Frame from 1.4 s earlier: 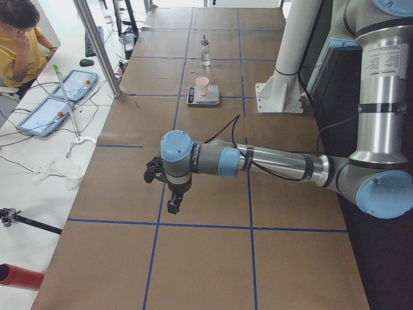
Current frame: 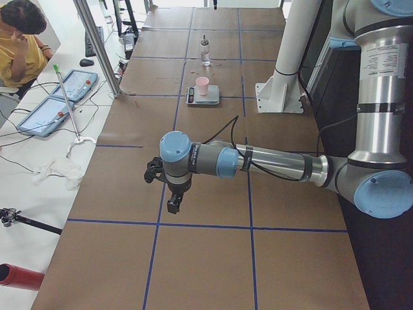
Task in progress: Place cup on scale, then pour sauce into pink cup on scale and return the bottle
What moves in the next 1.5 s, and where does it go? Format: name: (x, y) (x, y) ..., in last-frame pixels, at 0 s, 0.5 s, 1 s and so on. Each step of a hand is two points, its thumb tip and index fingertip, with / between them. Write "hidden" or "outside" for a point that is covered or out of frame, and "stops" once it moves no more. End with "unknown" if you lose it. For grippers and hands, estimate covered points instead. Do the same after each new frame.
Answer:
person's hand: (13, 32)/(18, 30) (12, 31)/(16, 29) (10, 29)/(14, 24) (9, 27)/(12, 18)

